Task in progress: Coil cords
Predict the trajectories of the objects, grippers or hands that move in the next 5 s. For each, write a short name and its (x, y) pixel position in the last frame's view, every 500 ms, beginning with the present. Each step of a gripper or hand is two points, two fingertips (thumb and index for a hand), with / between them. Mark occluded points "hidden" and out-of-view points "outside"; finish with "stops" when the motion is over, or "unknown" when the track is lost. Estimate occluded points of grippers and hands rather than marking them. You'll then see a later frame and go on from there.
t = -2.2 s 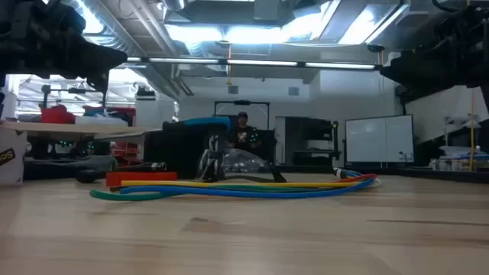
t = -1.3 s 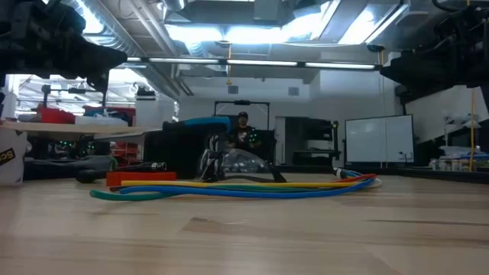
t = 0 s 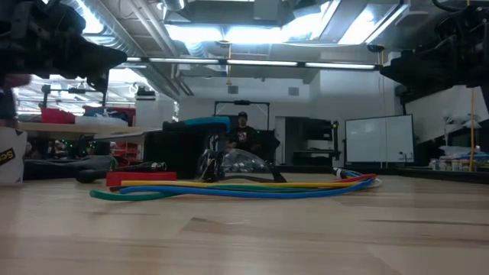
hand on the left: outside (83, 139)/(75, 147) outside outside (267, 158)/(262, 166) (276, 161)/(271, 168) (287, 164)/(281, 171) (289, 155)/(284, 162) (286, 138)/(280, 145) (276, 138)/(270, 144) (264, 153)/(258, 158)
hand on the right: (26, 77)/(29, 82) (136, 78)/(140, 89) (237, 79)/(239, 90) (287, 79)/(284, 88) (336, 79)/(328, 87) (342, 109)/(339, 116) (337, 147)/(341, 153) (353, 160)/(359, 167) (382, 158)/(388, 166) (360, 150)/(366, 159) (267, 142)/(273, 152)
robot's left gripper: (125, 61)/(125, 60) (133, 29)/(133, 29) (132, 26)/(132, 26) (126, 22)/(126, 21) (120, 63)/(121, 63) (123, 78)/(124, 78) (103, 85)/(114, 86) (94, 103)/(107, 103) (77, 132)/(91, 131) (82, 153)/(96, 151) (93, 159)/(107, 156)
robot's right gripper: (390, 70)/(380, 76) (400, 56)/(386, 69) (391, 60)/(381, 74) (382, 65)/(377, 80) (377, 66)/(375, 80) (377, 64)/(376, 77) (377, 64)/(375, 77) (377, 63)/(375, 77) (377, 71)/(375, 84) stops

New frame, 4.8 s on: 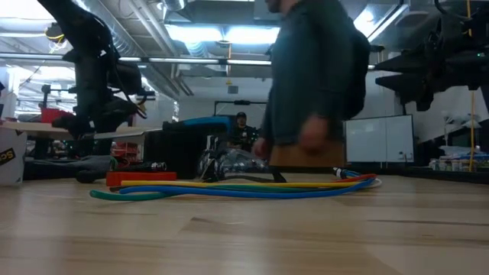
hand on the left: (264, 153)/(258, 158) outside outside outside outside (214, 144)/(211, 151) (186, 131)/(181, 137) (164, 125)/(156, 128) stops
hand on the right: (301, 141)/(308, 150) (216, 145)/(220, 154) (208, 144)/(212, 150) (255, 148)/(258, 155) (278, 151)/(280, 159) (285, 152)/(286, 162) (277, 136)/(276, 146) (265, 111)/(259, 117) (267, 110)/(256, 113) (271, 115)/(259, 119) (273, 116)/(261, 120)
robot's left gripper: (89, 157)/(103, 154) (101, 160)/(112, 156) (118, 157)/(122, 155) (114, 158)/(118, 157) (115, 157)/(127, 152) (122, 167)/(134, 158) (136, 165)/(143, 159) (147, 161)/(149, 159) (156, 156)/(156, 156) (167, 147)/(167, 147) (165, 146)/(165, 146)

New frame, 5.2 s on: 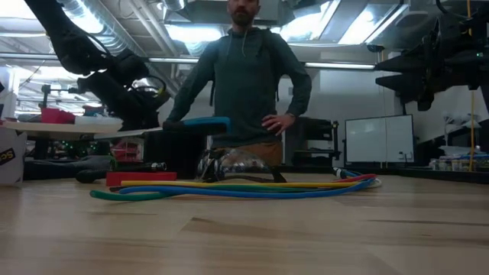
black cord spool: (125, 153) (125, 153) (125, 153) (125, 153) (127, 152) (129, 150) (162, 135) (228, 93) (264, 45) (279, 26) (283, 26)
red cord: (126, 154) (126, 154) (126, 154) (126, 154) (127, 153) (129, 152) (163, 143) (236, 111) (282, 75) (299, 69) (304, 79)
robot's left gripper: (165, 146)/(165, 146) (152, 158)/(152, 158) (140, 165)/(149, 160) (149, 161)/(159, 153) (159, 167)/(169, 159) (172, 161)/(174, 159) (187, 142)/(187, 142) (224, 82)/(224, 82) (256, 42)/(256, 42) (270, 14)/(270, 14) (271, 26)/(271, 26)
robot's right gripper: (376, 71)/(375, 84) (376, 71)/(375, 84) (376, 72)/(375, 84) (376, 72)/(375, 85) (376, 72)/(375, 85) (376, 72)/(375, 85) (375, 71)/(376, 83) (376, 67)/(379, 79) (377, 49)/(378, 61) (344, 63)/(346, 73) (300, 66)/(301, 75)

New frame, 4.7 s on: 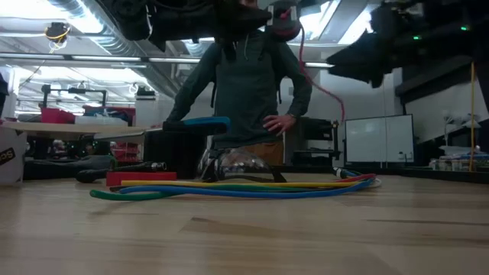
black cord spool: (283, 21) (283, 30) (282, 32) (281, 34) (280, 37) (284, 17) (286, 1) (275, 13) (261, 69) (247, 76) (244, 45)
red cord: (305, 70) (303, 84) (306, 76) (308, 67) (311, 59) (300, 74) (294, 87) (305, 100) (322, 117) (322, 90) (306, 49)
robot's left gripper: (271, 19)/(271, 19) (271, 27)/(271, 27) (271, 27)/(271, 27) (268, 40)/(268, 40) (265, 33)/(265, 33) (269, 1)/(269, 1) outside (265, 3)/(265, 3) (251, 63)/(251, 63) (237, 68)/(237, 68) (230, 36)/(230, 36)
robot's right gripper: (325, 64)/(327, 73) (296, 62)/(296, 72) (296, 66)/(297, 69) (300, 54)/(300, 54) (305, 37)/(305, 37) (286, 50)/(286, 50) (283, 74)/(283, 74) (302, 94)/(302, 94) (317, 112)/(317, 112) (323, 89)/(323, 89) (308, 44)/(308, 44)

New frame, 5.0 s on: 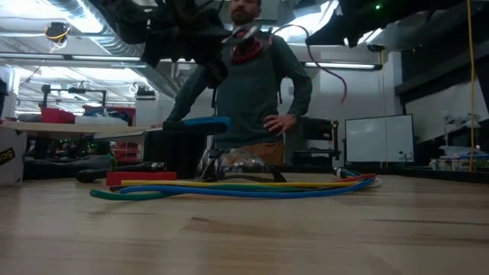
black cord spool: (244, 45) (247, 50) (250, 55) (252, 60) (231, 67) (222, 59) (248, 11) hidden (254, 23) (236, 60) (215, 42)
red cord: (306, 49) (307, 68) (308, 87) (309, 106) (314, 103) (307, 79) (296, 55) (306, 86) (315, 101) (328, 120) (317, 124)
robot's left gripper: (230, 36)/(230, 36) outside (255, 14)/(255, 14) (243, 56)/(243, 56) (219, 64)/(219, 64) (212, 50)/(212, 50) (234, 3)/(234, 3) outside (246, 27)/(246, 27) (226, 61)/(226, 61) (202, 35)/(202, 35)
robot's right gripper: (308, 44)/(308, 44) (291, 88)/(291, 88) (295, 101)/(295, 101) (316, 118)/(316, 118) (338, 124)/(338, 124) (325, 80)/(325, 80) (309, 61)/(309, 61) (299, 88)/(299, 88) (329, 115)/(329, 115) (359, 132)/(359, 132) (356, 134)/(356, 134)

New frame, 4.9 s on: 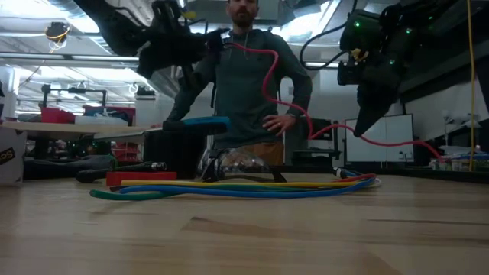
black cord spool: (215, 42) (212, 41) (215, 42) (228, 53) (247, 50) (249, 47) (251, 40) (262, 9) (269, 1) (262, 15) (253, 38)
red cord: (321, 125) (302, 121) (306, 131) (312, 130) (317, 127) (317, 126) (312, 127) (299, 125) (297, 132) (309, 130) (309, 132)
hand on the right: (275, 116)/(263, 120) (275, 116)/(264, 120) (275, 116)/(264, 120) (275, 116)/(264, 120) (274, 116)/(262, 120) (267, 116)/(254, 120) (222, 136)/(222, 143) (136, 130)/(138, 138) (45, 147)/(50, 157) outside outside
robot's left gripper: (205, 38)/(205, 37) (202, 36)/(202, 36) (205, 37)/(205, 37) (218, 47)/(218, 47) (236, 46)/(236, 46) (237, 42)/(237, 42) (238, 37)/(238, 37) outside outside (250, 16)/(250, 16) (242, 38)/(242, 38)
robot's right gripper: (356, 134)/(356, 134) (355, 133)/(356, 134) (334, 122)/(337, 125) (299, 57)/(300, 68) (298, 58)/(296, 71) (297, 66)/(296, 75) (283, 58)/(283, 59) (270, 49)/(270, 49) (267, 66)/(267, 67) (300, 92)/(300, 93) (318, 96)/(315, 105)

